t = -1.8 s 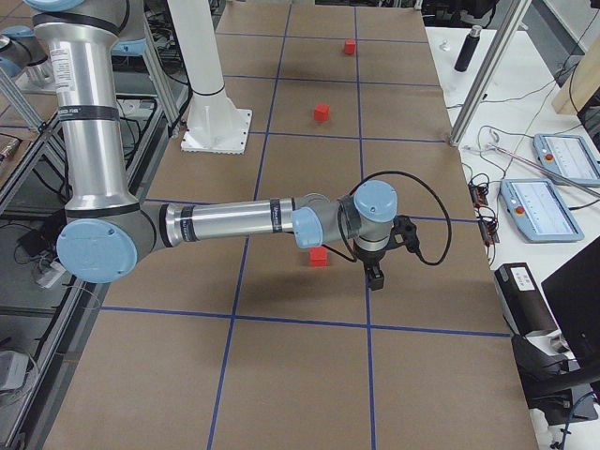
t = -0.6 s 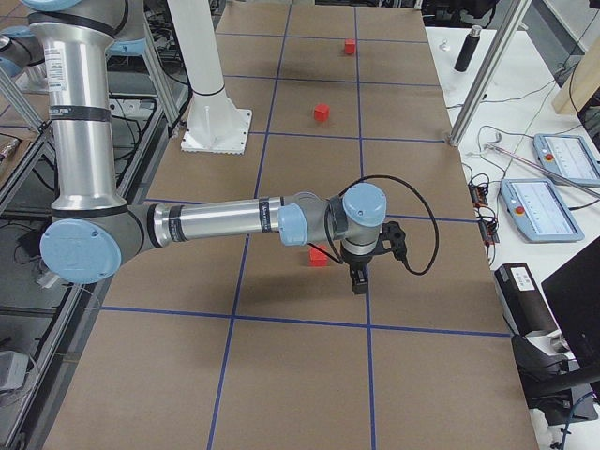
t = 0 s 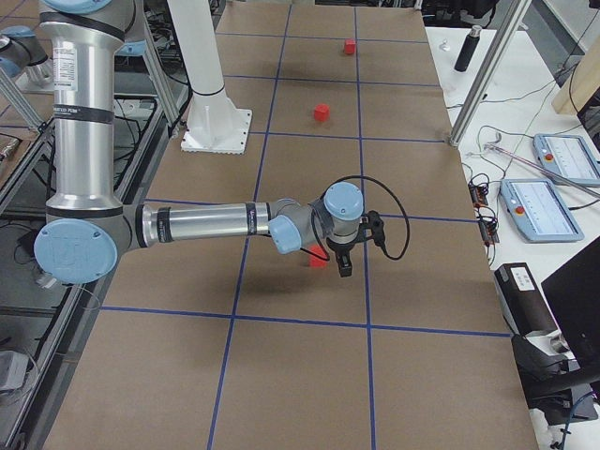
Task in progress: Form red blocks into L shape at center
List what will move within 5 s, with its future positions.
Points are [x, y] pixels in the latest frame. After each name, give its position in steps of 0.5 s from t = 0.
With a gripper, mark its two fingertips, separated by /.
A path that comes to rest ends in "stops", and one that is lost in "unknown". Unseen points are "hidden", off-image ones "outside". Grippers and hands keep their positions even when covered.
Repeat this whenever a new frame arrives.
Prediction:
red cube: [318, 256] [318, 256] [318, 256] [319, 250] [322, 239] [325, 228] [324, 195] [323, 161] [323, 127] [326, 126] [328, 129]
robot's right gripper: [335, 240]/[341, 268] [327, 238]/[329, 264] [318, 237]/[321, 261] [316, 243]/[319, 266] [315, 249]/[317, 264] [323, 218]/[325, 231] [328, 153]/[327, 165] [323, 118]/[322, 128] [322, 118]/[321, 127] [326, 121]/[325, 130] [327, 123]/[326, 132]

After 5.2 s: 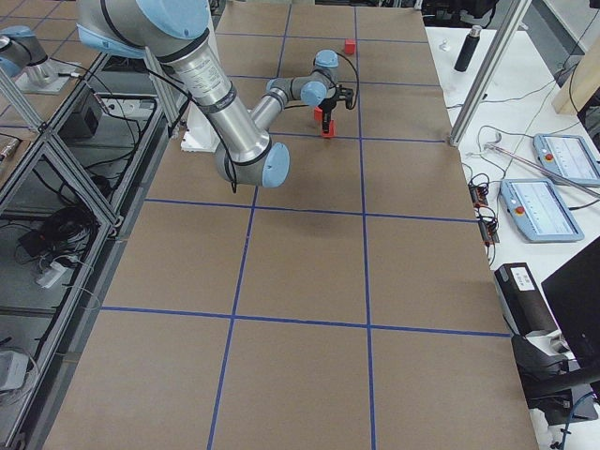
robot's left gripper: outside outside outside outside outside outside/[342, 2] [341, 19]/[340, 23] [330, 41]/[327, 45] [324, 72]/[318, 78] [328, 84]/[318, 91] [325, 93]/[311, 103]
robot's right gripper: [327, 124]/[326, 132] [328, 125]/[327, 133] [328, 125]/[327, 133] [327, 123]/[326, 133] [327, 117]/[326, 132] [332, 116]/[330, 133] [343, 141]/[340, 160] [340, 161]/[337, 182] [337, 184]/[336, 206] stops

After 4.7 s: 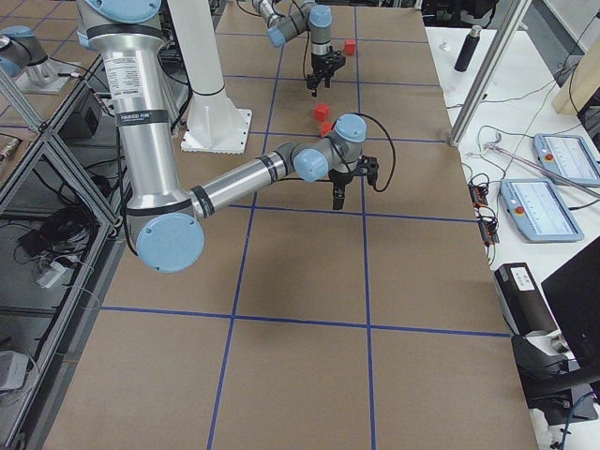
red cube: [322, 112] [322, 112] [322, 112] [322, 111] [323, 110] [327, 109] [335, 109] hidden hidden hidden hidden
robot's left gripper: [326, 87]/[314, 96] [324, 95]/[311, 106] [324, 101]/[314, 113] [325, 103]/[315, 115] [324, 105]/[318, 113] [327, 93]/[324, 100] [337, 102]/[336, 109] [350, 111]/[349, 119] [348, 121]/[348, 130] stops

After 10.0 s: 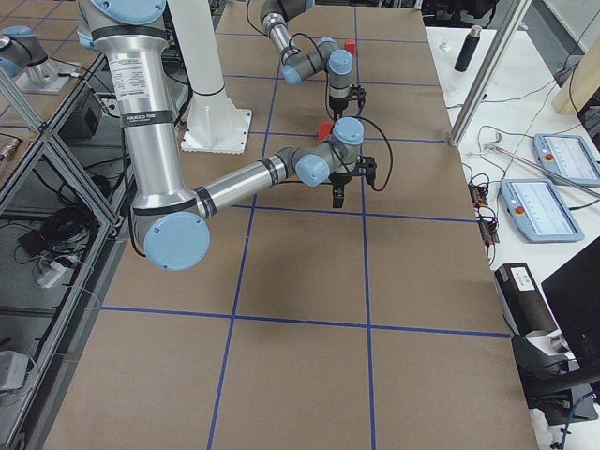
robot's left gripper: [337, 123]/[337, 131] [337, 123]/[337, 132] [337, 123]/[337, 132] [337, 119]/[336, 133] [335, 103]/[335, 115] [336, 66]/[334, 76] [346, 32]/[343, 40] [352, 24]/[350, 31] [351, 32]/[352, 39] [349, 38]/[350, 47] [352, 42]/[352, 47]

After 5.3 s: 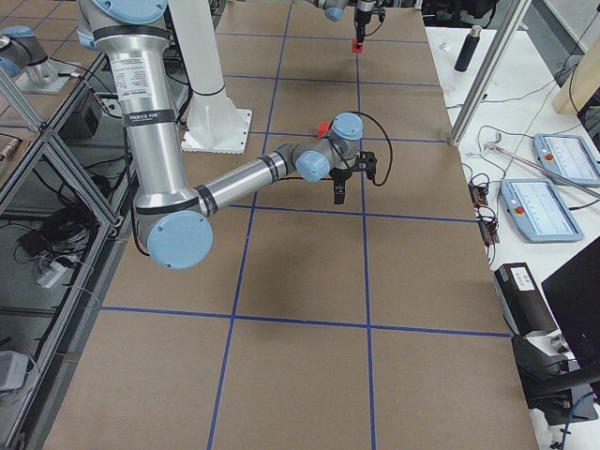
red cube: [357, 46] [350, 67] [342, 88] [337, 106] [339, 110] [341, 114] [341, 116] [340, 118] [340, 119] stops
robot's left gripper: [357, 41]/[358, 46] [349, 50]/[353, 55] [333, 82]/[341, 86] [333, 104]/[343, 108] [333, 110]/[344, 112] [335, 113]/[346, 115] [336, 116]/[347, 117] [335, 117]/[347, 117] stops

